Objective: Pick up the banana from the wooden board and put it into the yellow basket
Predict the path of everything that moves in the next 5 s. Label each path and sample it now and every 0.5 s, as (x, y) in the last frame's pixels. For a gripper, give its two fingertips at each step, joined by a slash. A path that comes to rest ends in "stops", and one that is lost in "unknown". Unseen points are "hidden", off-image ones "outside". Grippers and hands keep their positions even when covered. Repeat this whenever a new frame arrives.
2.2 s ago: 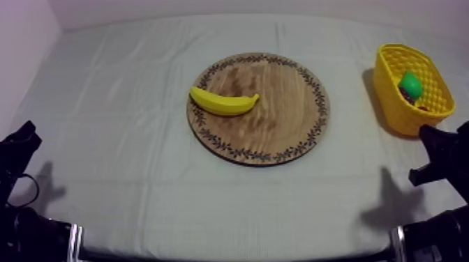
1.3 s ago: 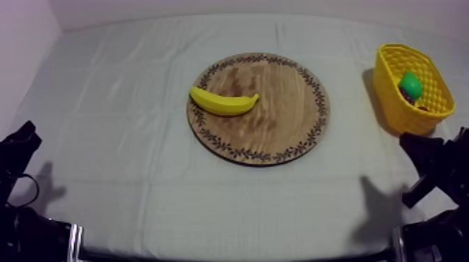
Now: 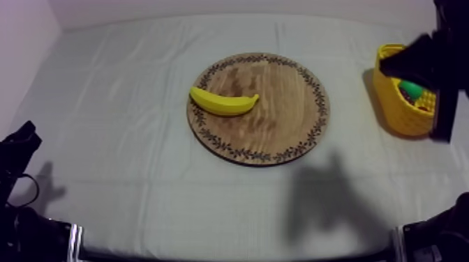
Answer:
yellow banana: (224, 104) (224, 104) (224, 104) (224, 104) (224, 104) (224, 104) (224, 104) (224, 104) (223, 102) (222, 88) (260, 62)
robot's right gripper: (371, 74)/(371, 74) (294, 17)/(294, 17) (233, 19)/(233, 19) (224, 33)/(233, 7) (219, 53)/(237, 7) (219, 96)/(235, 55) (219, 126)/(234, 88) (210, 130)/(225, 94) (214, 119)/(219, 105) (215, 106)/(221, 92) (220, 53)/(227, 37)

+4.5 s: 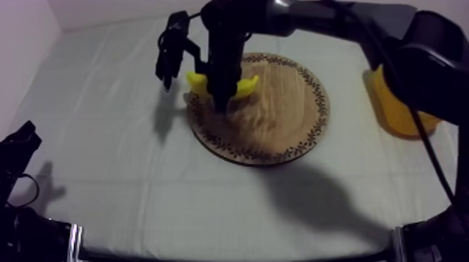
yellow banana: (222, 88) (260, 62) (298, 35) (341, 15) (397, 26) (439, 43) (425, 74) (412, 87) (407, 88) stops
robot's right gripper: (215, 106)/(221, 92) (220, 53)/(227, 37) (247, 29)/(256, 13) (316, 28)/(328, 17) (388, 33)/(402, 28) (414, 46)/(428, 43) (399, 79)/(412, 77) (381, 88)/(408, 85) (382, 77)/(418, 74) (400, 55)/(438, 57) (421, 48)/(454, 55)

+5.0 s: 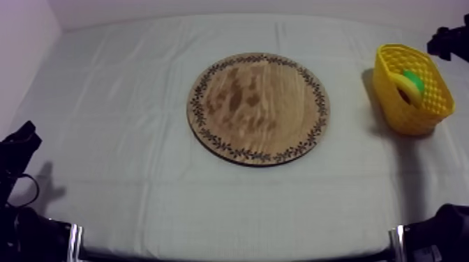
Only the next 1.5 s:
robot's right gripper: (421, 48)/(454, 55) (422, 63)/(434, 62) (411, 115)/(412, 114) (411, 132)/(411, 132)

